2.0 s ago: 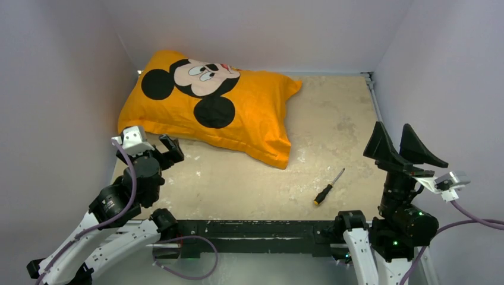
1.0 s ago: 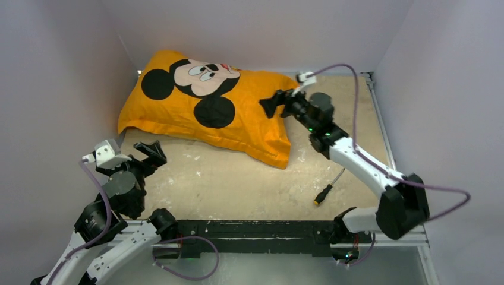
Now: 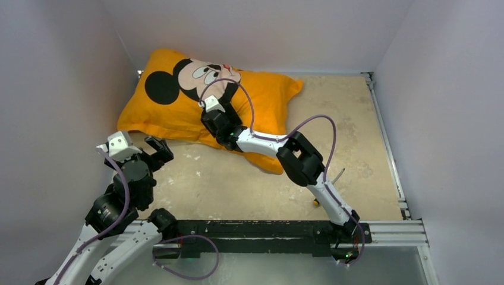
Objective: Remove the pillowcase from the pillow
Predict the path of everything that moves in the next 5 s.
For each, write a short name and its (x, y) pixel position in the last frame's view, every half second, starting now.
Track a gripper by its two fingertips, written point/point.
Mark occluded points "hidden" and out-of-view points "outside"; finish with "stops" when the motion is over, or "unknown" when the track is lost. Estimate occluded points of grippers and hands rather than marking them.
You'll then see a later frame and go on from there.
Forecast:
orange Mickey Mouse pillowcase: (211, 107) (221, 106) (256, 118) (270, 124) (272, 143) (272, 143) (272, 144) (252, 133) (251, 132) (250, 130) (258, 126)
robot's left gripper: (137, 151)/(163, 138) (141, 149)/(167, 137) (143, 148)/(169, 138) (148, 147)/(174, 138) (182, 143)/(207, 139) (199, 144)/(221, 137) (222, 158)/(232, 157) (245, 194)/(256, 198) (243, 168)/(264, 179) (242, 155)/(259, 166) (259, 152)/(260, 152)
robot's right gripper: (219, 124)/(235, 115) (226, 98)/(226, 98) (277, 79)/(278, 79) (286, 82)/(293, 82) (289, 90)/(311, 95) (282, 136)/(298, 143) (274, 130)/(288, 140) (263, 83)/(281, 89) (290, 90)/(307, 99) (300, 115)/(315, 126) (299, 125)/(313, 131)

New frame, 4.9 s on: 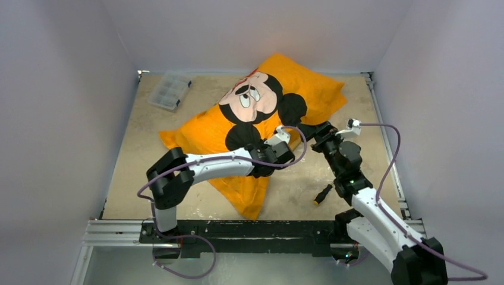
orange Mickey Mouse pillowcase: (254, 127) (284, 124) (255, 98) (226, 98) (214, 103) (210, 113) (234, 125) (259, 121) (266, 129) stops
white pillow: hidden hidden hidden hidden hidden hidden (234, 124) (258, 121) (266, 128) stops
robot's left gripper: (255, 155)/(256, 156) (293, 116)/(294, 116) (221, 92)/(221, 91) (184, 107)/(185, 106) (174, 122)/(175, 121) (177, 137)/(178, 136) (212, 156)/(213, 155) (226, 148)/(232, 146) (193, 140)/(210, 136) (184, 148)/(202, 146) (179, 150)/(197, 148)
robot's right gripper: (299, 124)/(312, 131) (311, 125)/(323, 125) (306, 116)/(321, 112) (267, 131)/(282, 128) (240, 136)/(250, 134) (231, 138)/(232, 138) (259, 117)/(259, 117) (270, 134)/(271, 134) (257, 125)/(274, 129) (239, 137)/(259, 132) (228, 146)/(248, 138)

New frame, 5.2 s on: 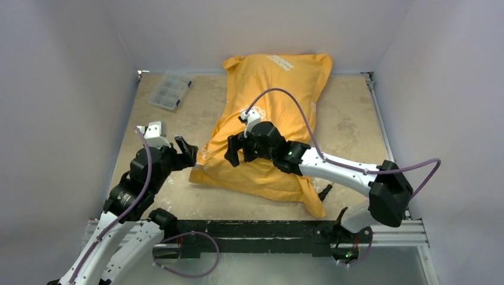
orange Mickey Mouse pillowcase: (268, 131) (267, 133) (266, 134) (266, 135) (266, 135) (266, 135) (266, 135) (266, 136) (267, 136) (268, 137) (270, 142)
robot's left gripper: (178, 149)/(196, 147) (179, 148)/(197, 145) (192, 156)/(209, 154) (200, 161)/(215, 158) (214, 163)/(229, 160) (215, 181)/(218, 181) (215, 182)/(216, 182) (214, 184)/(214, 184) (214, 180)/(215, 179) (211, 157)/(211, 157) (214, 150)/(215, 150)
robot's right gripper: (225, 156)/(243, 147) (210, 197)/(219, 186) (212, 211)/(225, 197) (210, 180)/(231, 168) (222, 170)/(247, 164) (225, 166)/(250, 161) (221, 170)/(244, 163) (236, 164)/(239, 164) (245, 154)/(245, 154) (244, 151)/(245, 150) (242, 157)/(243, 157)

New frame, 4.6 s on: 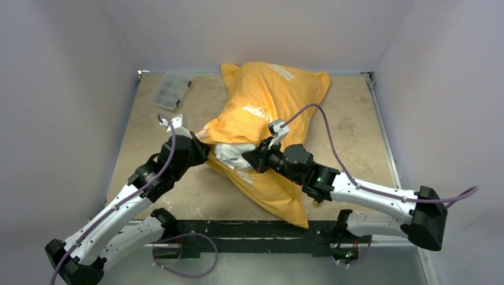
robot's left gripper: (208, 147)/(208, 147) (220, 157)/(221, 157) (225, 171)/(231, 171) (215, 164)/(230, 164) (220, 150)/(234, 155) (236, 154)/(247, 161) (245, 170)/(246, 170) (275, 208)/(276, 208) (259, 198)/(271, 209) (240, 174)/(262, 184) (232, 150)/(254, 148)
robot's right gripper: (242, 154)/(243, 154) (247, 153)/(247, 152) (235, 138)/(235, 137) (228, 134)/(228, 134) (229, 136)/(230, 136) (232, 134)/(232, 134) (232, 124)/(233, 124) (227, 116)/(228, 116) (236, 110)/(236, 110) (235, 113)/(235, 113) (231, 116)/(232, 116)

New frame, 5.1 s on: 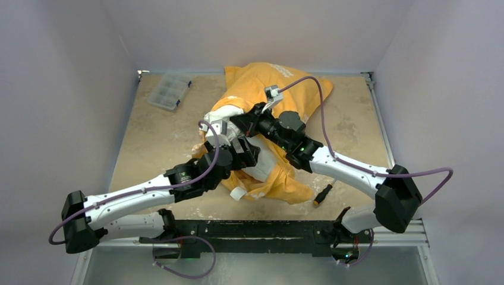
orange Mickey Mouse pillowcase: (266, 131) (267, 129) (267, 122) (266, 116) (264, 110) (258, 109) (257, 109) (261, 109) (261, 110) (261, 115) (259, 119)
white pillow: (262, 125) (264, 124) (261, 118) (260, 111) (257, 103) (248, 95) (247, 96) (242, 98) (242, 113) (245, 129) (247, 135)
robot's left gripper: (236, 150)/(258, 148) (250, 154)/(251, 154) (247, 147)/(247, 147) (242, 131)/(243, 131) (233, 118)/(233, 118) (209, 97)/(209, 96) (209, 99)/(209, 99) (189, 91)/(189, 90) (207, 122)/(207, 121) (207, 159)/(211, 158) (170, 149)/(188, 143)
robot's right gripper: (231, 116)/(232, 116) (233, 120)/(234, 120) (246, 119)/(259, 117) (260, 143)/(275, 146) (267, 153)/(268, 153) (270, 156)/(270, 156) (271, 156)/(271, 156) (273, 150)/(273, 150) (268, 136)/(281, 143) (250, 117)/(271, 115) (235, 127)/(256, 120)

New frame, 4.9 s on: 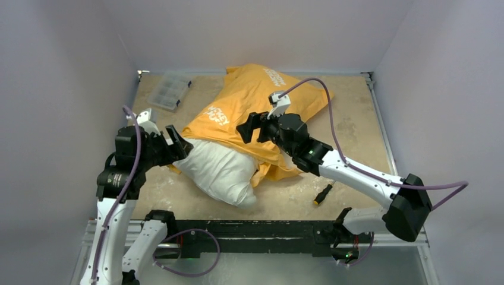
orange Mickey Mouse pillowcase: (259, 119) (259, 119) (261, 120) (281, 114) (283, 119) (281, 118) (280, 118) (280, 118) (280, 118) (282, 119) (282, 127)
white pillow: (247, 135) (247, 135) (249, 136) (253, 141) (254, 147) (254, 146) (254, 146) (252, 146) (252, 146) (252, 146) (246, 146)
robot's left gripper: (175, 151)/(192, 146) (182, 162)/(198, 155) (200, 158)/(201, 158) (205, 160)/(205, 160) (199, 169)/(202, 168) (188, 152)/(204, 147) (220, 147)/(240, 149) (247, 157)/(268, 166) (248, 163)/(258, 167) (251, 165)/(251, 165) (225, 159)/(226, 159)
robot's right gripper: (237, 127)/(258, 121) (204, 128)/(225, 117) (213, 128)/(215, 128) (267, 86)/(267, 86) (275, 91)/(277, 92) (276, 102)/(293, 101) (287, 120)/(304, 123) (284, 132)/(300, 138) (280, 142)/(296, 147) (265, 155)/(278, 159) (280, 148)/(281, 148)

